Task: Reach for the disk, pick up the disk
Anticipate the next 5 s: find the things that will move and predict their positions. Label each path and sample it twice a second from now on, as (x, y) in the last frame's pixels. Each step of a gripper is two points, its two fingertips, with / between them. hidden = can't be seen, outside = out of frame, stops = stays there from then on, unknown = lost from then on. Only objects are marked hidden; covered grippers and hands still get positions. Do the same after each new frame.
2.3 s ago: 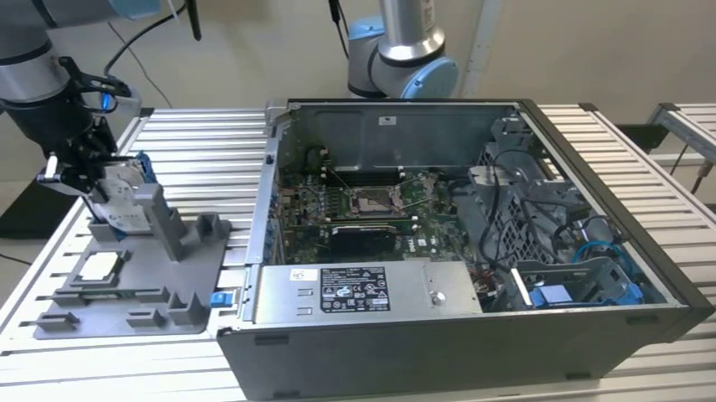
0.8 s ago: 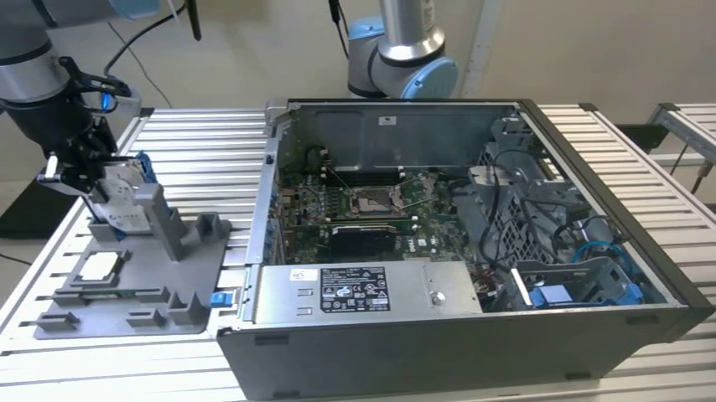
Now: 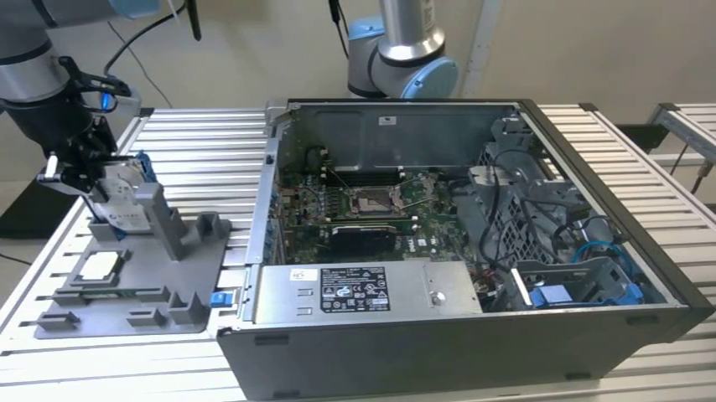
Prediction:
hard disk in blue caddy: (123, 194) (123, 194) (122, 193) (122, 192) (121, 191) (120, 190) (119, 188) (118, 187) (117, 185) (115, 181) (113, 178)
gripper: (109, 200)/(109, 200) (109, 199)/(109, 199) (108, 199)/(108, 199) (108, 198)/(108, 198) (107, 197)/(107, 197) (106, 195)/(106, 195) (105, 194)/(105, 194) (104, 192)/(104, 192) (103, 190)/(103, 190) (102, 187)/(102, 187) (100, 184)/(100, 184)

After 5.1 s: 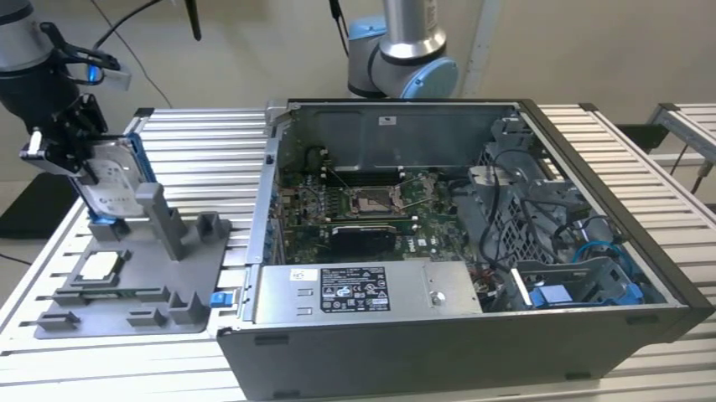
hard disk in blue caddy: (113, 178) (111, 174) (109, 171) (107, 167) (105, 163) (103, 160) (101, 157) (99, 153) (98, 150) (96, 146) (94, 143)
gripper: (100, 183)/(100, 183) (98, 180)/(98, 180) (96, 177)/(96, 177) (94, 173)/(94, 173) (92, 170)/(92, 170) (90, 167)/(90, 167) (88, 163)/(88, 163) (87, 160)/(87, 160) (85, 157)/(85, 157) (83, 153)/(83, 153) (81, 150)/(81, 150)

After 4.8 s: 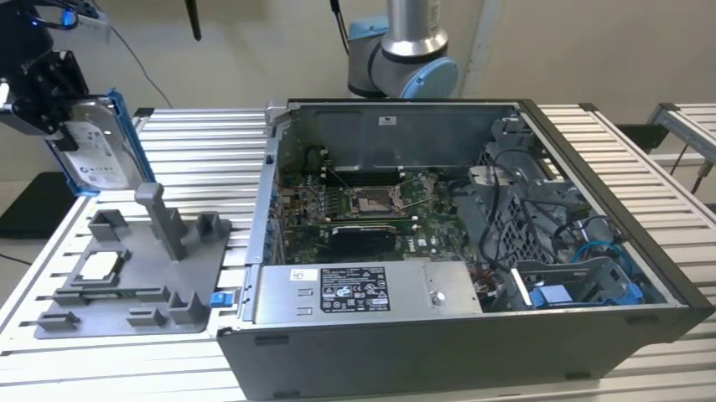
hard disk in blue caddy: (95, 144) (94, 141) (92, 137) (89, 134) (88, 132) (87, 129) (86, 127) (86, 127) (85, 124) (82, 119) (78, 114)
gripper: (82, 151)/(82, 151) (80, 148)/(80, 148) (79, 146)/(79, 146) (78, 143)/(78, 143) (76, 138)/(76, 138) (74, 135)/(74, 135) (74, 135)/(74, 135) (74, 135)/(74, 135) (73, 134)/(73, 134) (71, 129)/(71, 129) (67, 124)/(67, 124)

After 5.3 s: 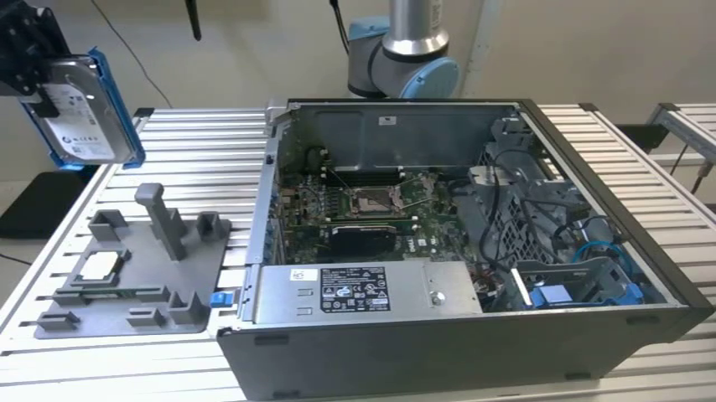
hard disk in blue caddy: (76, 111) (73, 104) (68, 96) (64, 89) (60, 82) (55, 74) (51, 66) (47, 59) (45, 56) (43, 52) (41, 49)
gripper: (66, 120)/(66, 120) (62, 115)/(62, 115) (59, 108)/(59, 108) (55, 101)/(55, 101) (51, 94)/(51, 94) (47, 86)/(47, 86) (43, 79)/(43, 79) (39, 73)/(39, 73) (37, 69)/(37, 69) stops

